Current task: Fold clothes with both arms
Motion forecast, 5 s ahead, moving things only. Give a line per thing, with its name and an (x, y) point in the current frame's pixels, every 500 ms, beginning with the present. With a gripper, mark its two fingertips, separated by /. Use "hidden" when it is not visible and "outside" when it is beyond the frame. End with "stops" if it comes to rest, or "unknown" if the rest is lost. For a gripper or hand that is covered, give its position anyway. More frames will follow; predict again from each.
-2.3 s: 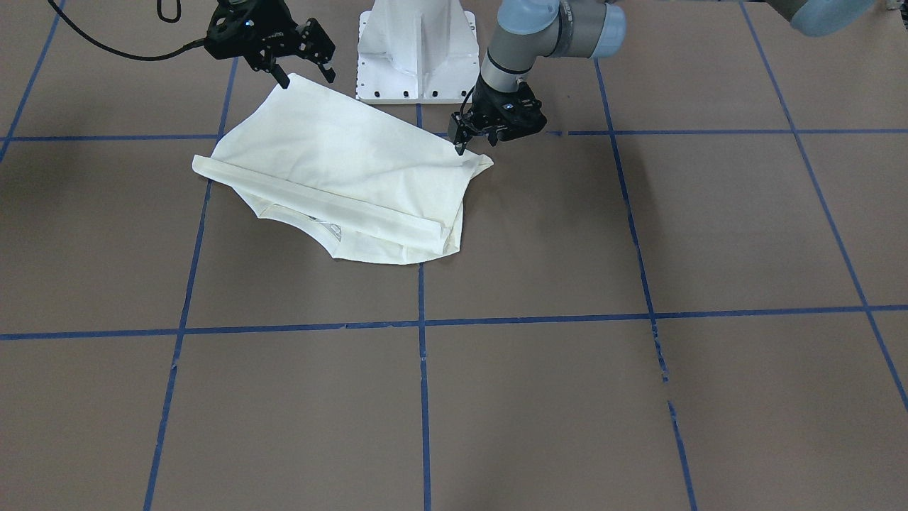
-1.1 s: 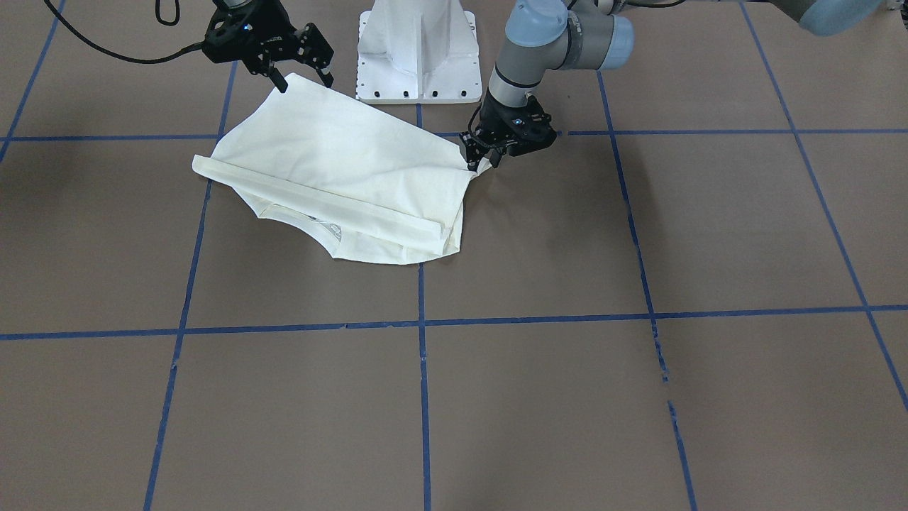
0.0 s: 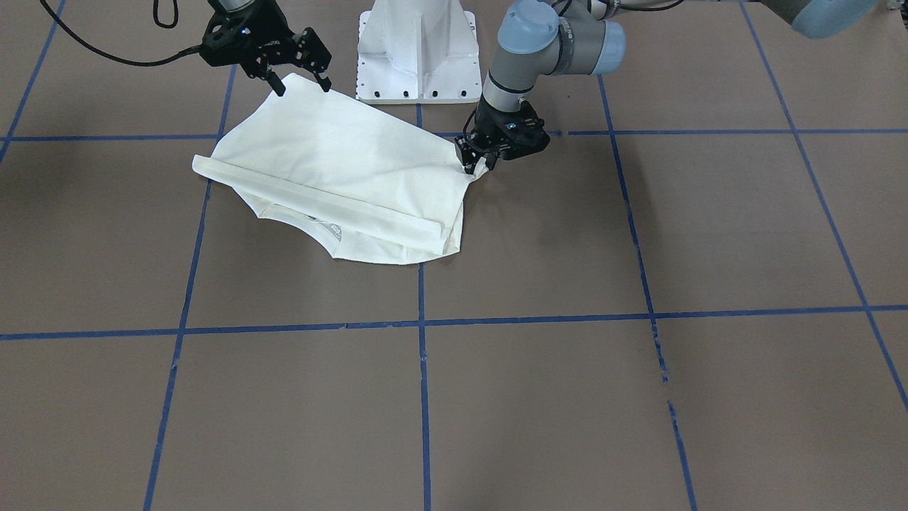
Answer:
white T-shirt: (348, 176) (349, 179) (351, 182) (389, 217) (412, 250) (431, 282) stops
robot's left gripper: (488, 168)/(467, 174) (478, 171)/(475, 172) (488, 189)/(487, 189) (516, 271)/(515, 271) (519, 347)/(518, 347) (518, 395)/(517, 395) (545, 397)/(519, 404) (578, 321)/(526, 329) (589, 243)/(536, 245) (590, 232)/(537, 235) (586, 231)/(534, 233)
robot's right gripper: (327, 91)/(285, 95) (326, 93)/(284, 97) (323, 95)/(281, 99) (314, 104)/(272, 107) (305, 119)/(263, 120) (302, 129)/(259, 129) (321, 149)/(278, 147) (351, 167)/(303, 167) (378, 186)/(329, 189) (396, 198)/(350, 199) (388, 198)/(343, 200)

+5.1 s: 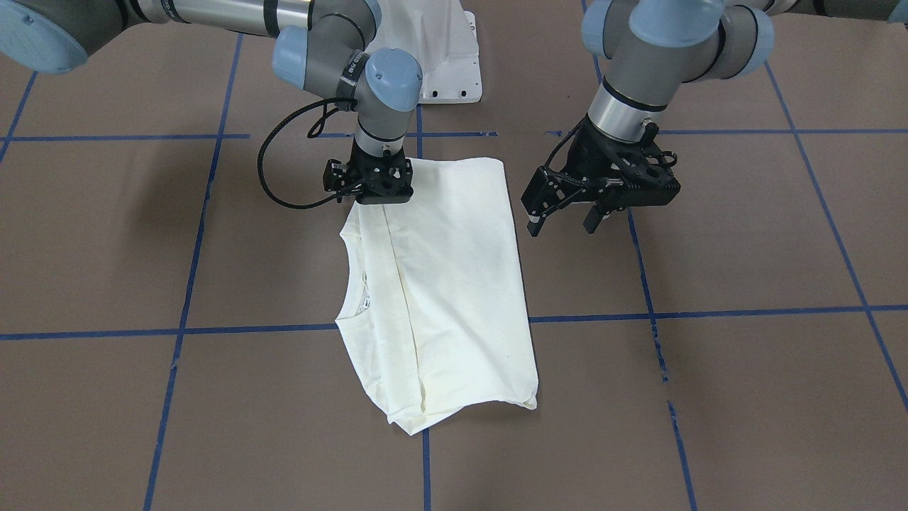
robot's left gripper: (585, 231)/(533, 233) (583, 231)/(531, 233) (578, 229)/(526, 231) (572, 227)/(521, 228) (568, 225)/(517, 227) stops
robot's right gripper: (386, 198)/(341, 200) (381, 200)/(335, 202) (374, 203)/(329, 205) (365, 210)/(318, 211) (349, 217)/(302, 219) (328, 221)/(279, 224) (347, 242)/(296, 247) (378, 293)/(327, 299) (384, 308)/(333, 315) (345, 331)/(292, 339) (315, 343)/(258, 353)

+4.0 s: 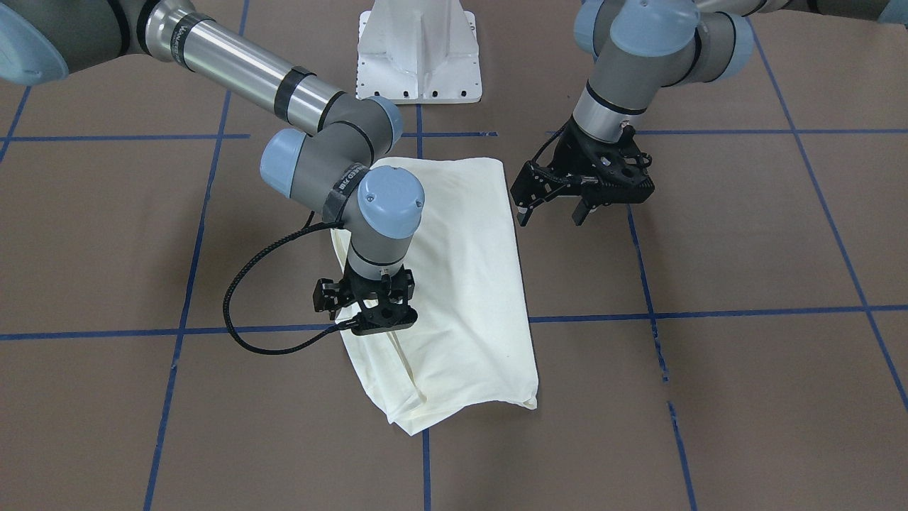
robot's left gripper: (573, 223)/(522, 223) (571, 222)/(520, 222) (567, 220)/(516, 220) (541, 195)/(495, 200) (511, 163)/(477, 177) (515, 155)/(485, 173) (510, 156)/(481, 173) (507, 160)/(479, 176) (498, 168)/(487, 174) (494, 170)/(493, 171) (491, 157)/(490, 157)
robot's right gripper: (384, 308)/(333, 315) (346, 330)/(293, 338) (315, 344)/(258, 354) (342, 293)/(283, 305) (360, 217)/(304, 227) (373, 203)/(319, 211) stops

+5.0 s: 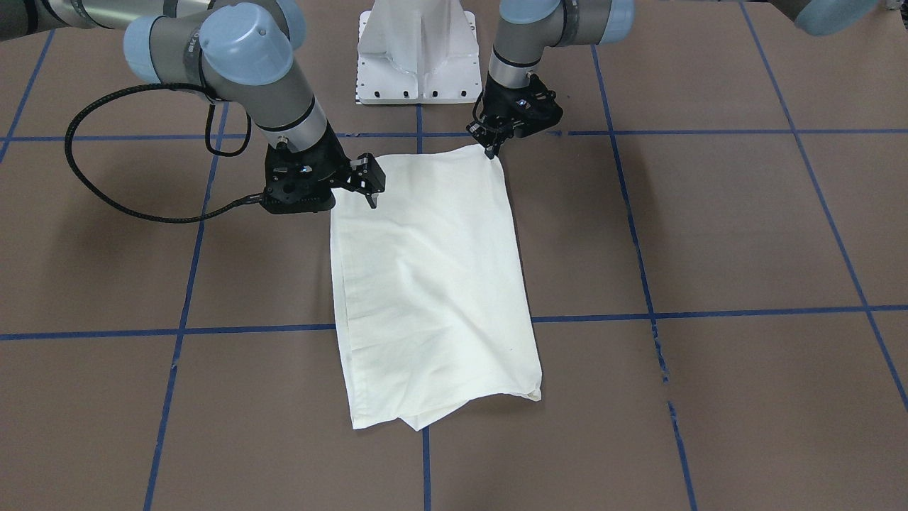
white T-shirt: (431, 284) (432, 282) (432, 279) (433, 277) (433, 277) (433, 276) (433, 274) (432, 270) (431, 257) (430, 245) (429, 233)
robot's left gripper: (491, 157)/(490, 158) (489, 147)/(488, 148) (488, 146)/(487, 146) (486, 145)/(484, 145) (485, 145)/(483, 145) (484, 144)/(482, 144) (484, 144)/(482, 144) (484, 144)/(483, 144) (476, 117)/(475, 117) (478, 60)/(477, 60) (490, 86)/(489, 86)
robot's right gripper: (372, 205)/(319, 209) (383, 196)/(339, 188) (384, 184)/(345, 169) (380, 174)/(343, 157) (383, 173)/(346, 157) (376, 177)/(349, 165) (370, 177)/(356, 171) (371, 171)/(368, 170) (372, 138)/(369, 137) (375, 84)/(372, 84) (371, 128)/(368, 128)

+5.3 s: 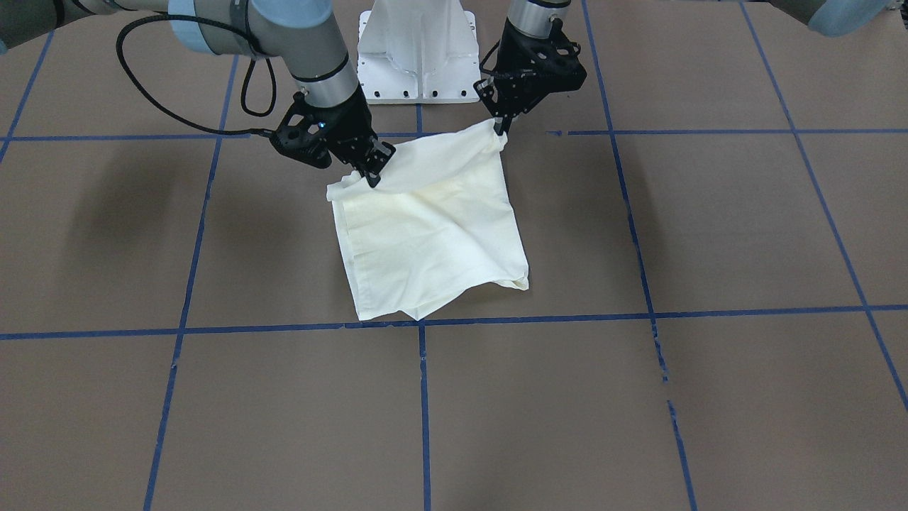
white T-shirt: (428, 226) (429, 242) (430, 258) (429, 267) (428, 268) (427, 268) (427, 268) (427, 268) (426, 262) (424, 256) (426, 249)
robot's left gripper: (500, 131)/(498, 131) (509, 209)/(507, 210) (514, 249)/(513, 249) (544, 267)/(520, 271) (582, 261)/(532, 263) (536, 227)/(497, 220) (513, 234)/(482, 226) (483, 216)/(452, 205) (474, 202)/(443, 190) (465, 179)/(434, 168) (465, 146)/(432, 133)
robot's right gripper: (375, 181)/(372, 180) (383, 254)/(380, 252) (386, 294)/(382, 292) (389, 316)/(356, 299) (407, 296)/(360, 277) (392, 287)/(338, 275) (338, 292)/(280, 282) (316, 295)/(257, 286) stops

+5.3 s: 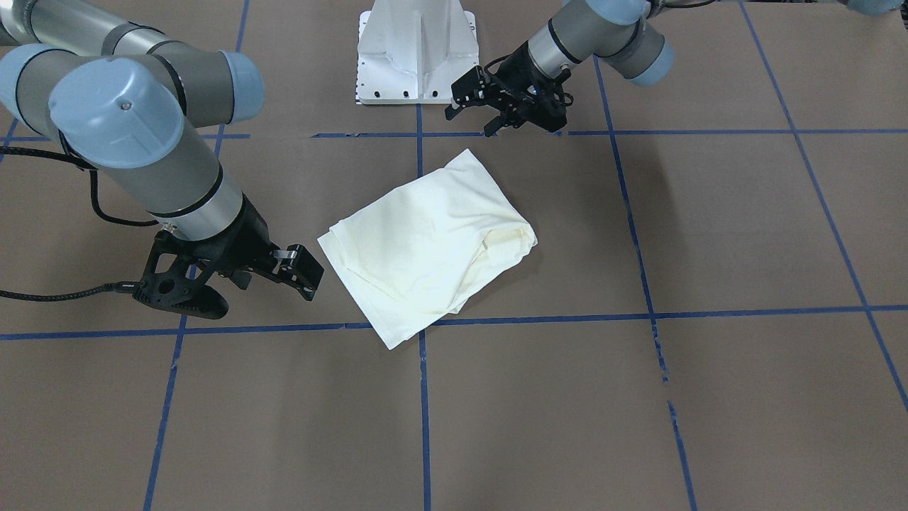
robot's left gripper: (482, 134)/(447, 118) (587, 171)/(540, 157) (846, 209)/(774, 198) outside outside outside stops
robot's right gripper: (310, 294)/(250, 284) (242, 293)/(180, 287) (48, 272)/outside outside outside outside outside outside outside outside outside

